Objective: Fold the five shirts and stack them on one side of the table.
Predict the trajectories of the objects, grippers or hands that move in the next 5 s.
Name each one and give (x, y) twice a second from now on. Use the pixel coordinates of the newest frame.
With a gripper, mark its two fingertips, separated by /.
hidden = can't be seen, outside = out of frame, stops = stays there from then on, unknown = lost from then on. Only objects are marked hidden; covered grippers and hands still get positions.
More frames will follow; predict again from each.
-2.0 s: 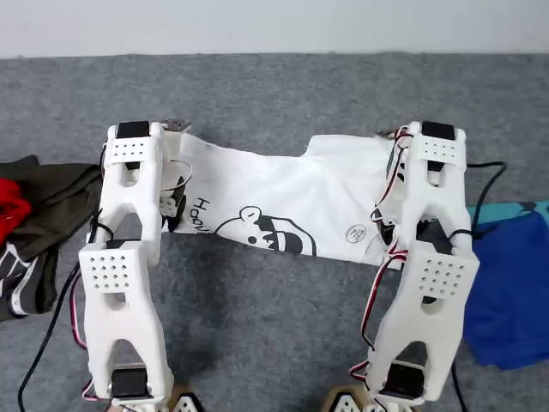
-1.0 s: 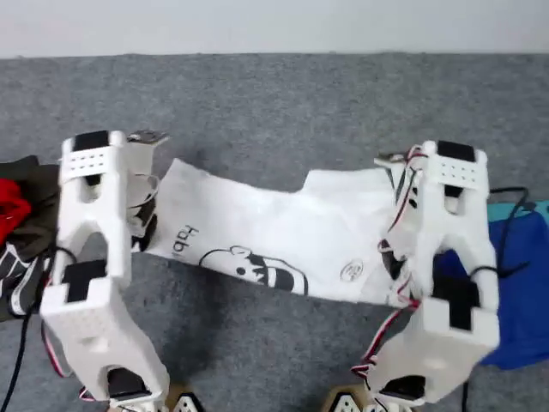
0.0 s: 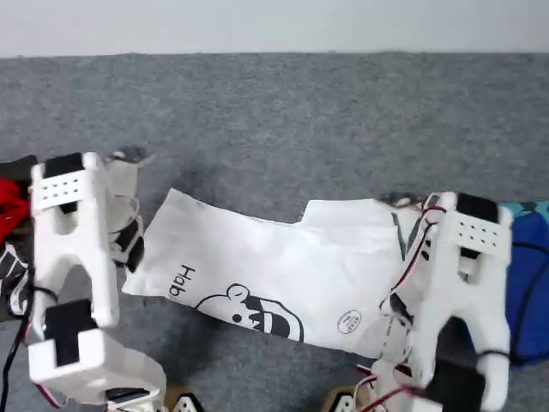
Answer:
left gripper: (133, 273)/(114, 270) (128, 264)/(110, 262) (126, 259)/(108, 257) (134, 264)/(115, 262) (136, 264)/(118, 263) stops
right gripper: (399, 321)/(413, 326) (399, 296)/(413, 301) (400, 276)/(412, 281) (398, 276)/(411, 279) (394, 274)/(407, 276) (391, 272)/(402, 273) (388, 269)/(399, 269) (387, 263)/(399, 264) (383, 263)/(394, 264) (363, 276)/(374, 275) (352, 289)/(364, 287)

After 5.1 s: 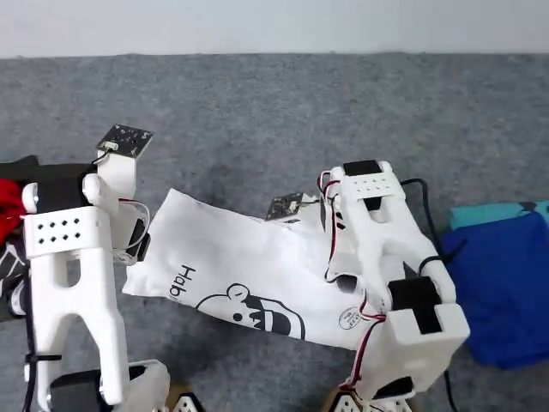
left gripper: (139, 265)/(121, 264) (139, 265)/(121, 264) (139, 265)/(121, 264) (139, 265)/(121, 264) (139, 265)/(121, 264) (139, 265)/(121, 264) (139, 265)/(121, 264) (139, 265)/(121, 264) (139, 265)/(121, 264) (139, 265)/(121, 264) (161, 252)/(133, 252)
right gripper: (350, 292)/(363, 289) (371, 263)/(384, 265) (375, 232)/(391, 236) (373, 215)/(386, 219) (375, 210)/(383, 213) (383, 238)/(390, 239) (366, 239)/(373, 240) (365, 280)/(372, 280) (365, 292)/(374, 292) (353, 277)/(368, 275) (354, 269)/(369, 262)

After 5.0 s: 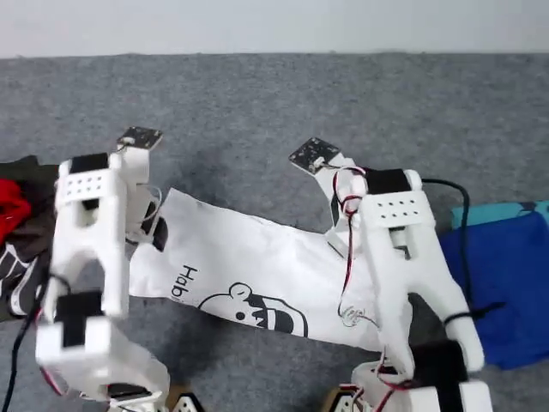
white shirt with bear print: (273, 276) (273, 276) (284, 277) (296, 277) (327, 283) (337, 285) stops
left gripper: (161, 252)/(133, 252) (164, 258)/(139, 259) (186, 242)/(169, 242) (207, 226)/(198, 225) (297, 259)/(293, 254) (353, 286)/(351, 280) (370, 296)/(368, 288) (381, 303)/(378, 293) (391, 309)/(388, 298) (372, 280)/(365, 267) (343, 242)/(334, 229)
right gripper: (354, 269)/(369, 262) (357, 269)/(371, 260) (401, 268)/(417, 265) (445, 268)/(462, 270) (476, 278)/(492, 284) (500, 285)/(514, 294) (506, 288)/(520, 297) (508, 289)/(522, 298) (510, 290)/(524, 300) (510, 290)/(524, 300) (501, 288)/(515, 296)

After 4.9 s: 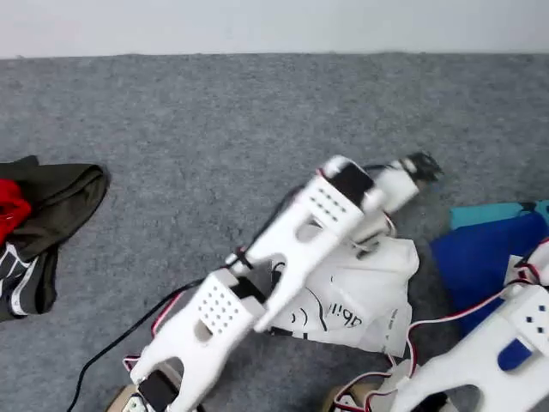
white shirt with bear print: (340, 287) (339, 287) (337, 287) (336, 286) (336, 286) (336, 286) (336, 286) (339, 287) (341, 289) (342, 289) (353, 288)
left gripper: (357, 257)/(347, 243) (313, 235)/(303, 223) (301, 239)/(290, 229) (300, 227)/(289, 217) (290, 203)/(278, 195) (241, 169)/(226, 166) (225, 171)/(210, 169) (240, 179)/(225, 175) (256, 186)/(241, 181) (262, 189)/(247, 184) (262, 189)/(247, 184)
right gripper: (510, 290)/(524, 300) (425, 281)/(442, 281) (360, 284)/(376, 277) (351, 286)/(367, 278) (352, 284)/(368, 276) (325, 292)/(339, 283) (325, 306)/(337, 296) (352, 309)/(365, 301) (379, 313)/(392, 307) (375, 300)/(390, 293) (384, 304)/(397, 297)

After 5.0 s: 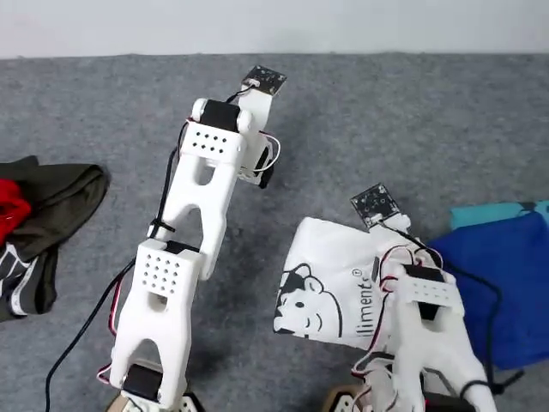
white shirt with bear print: (353, 288) (350, 288) (347, 286) (343, 285) (334, 273) (415, 230) (482, 228) (508, 265) (513, 288) stops
left gripper: (262, 189)/(247, 184) (261, 193)/(246, 188) (260, 195)/(246, 190) (260, 197)/(245, 192) stops
right gripper: (384, 304)/(397, 297) (380, 300)/(395, 292) (378, 300)/(390, 294) (376, 301)/(386, 296) (365, 286)/(372, 283) (432, 248)/(439, 248) (499, 251)/(505, 255) (545, 289)/(547, 296) outside (536, 310)/(546, 321) (520, 305)/(531, 315)

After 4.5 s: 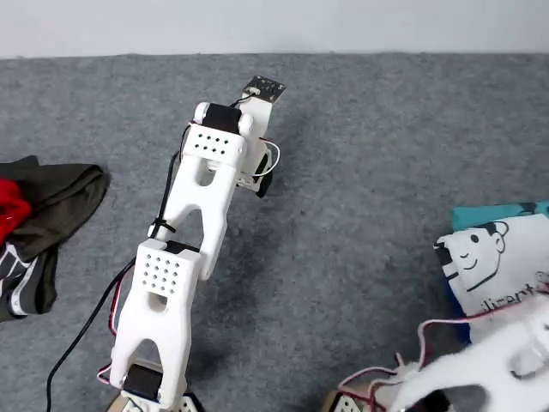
red shirt: (7, 209) (7, 209) (7, 209) (7, 209) (7, 209) hidden (7, 209) (7, 209) (9, 209) (49, 231) (89, 253)
left gripper: (260, 197)/(245, 192) (259, 200)/(245, 195) (259, 203)/(244, 198) (258, 206)/(244, 201) (234, 175)/(219, 172) (119, 196)/(104, 201) outside outside outside outside outside
right gripper: (536, 310)/(546, 321) (520, 305)/(531, 315) (505, 300)/(516, 309) (489, 294)/(501, 303) (487, 296)/(498, 304) (481, 300)/(494, 308) (466, 318)/(481, 325) (454, 329)/(469, 335) (441, 330)/(457, 334) (436, 330)/(452, 334) (431, 331)/(447, 334)

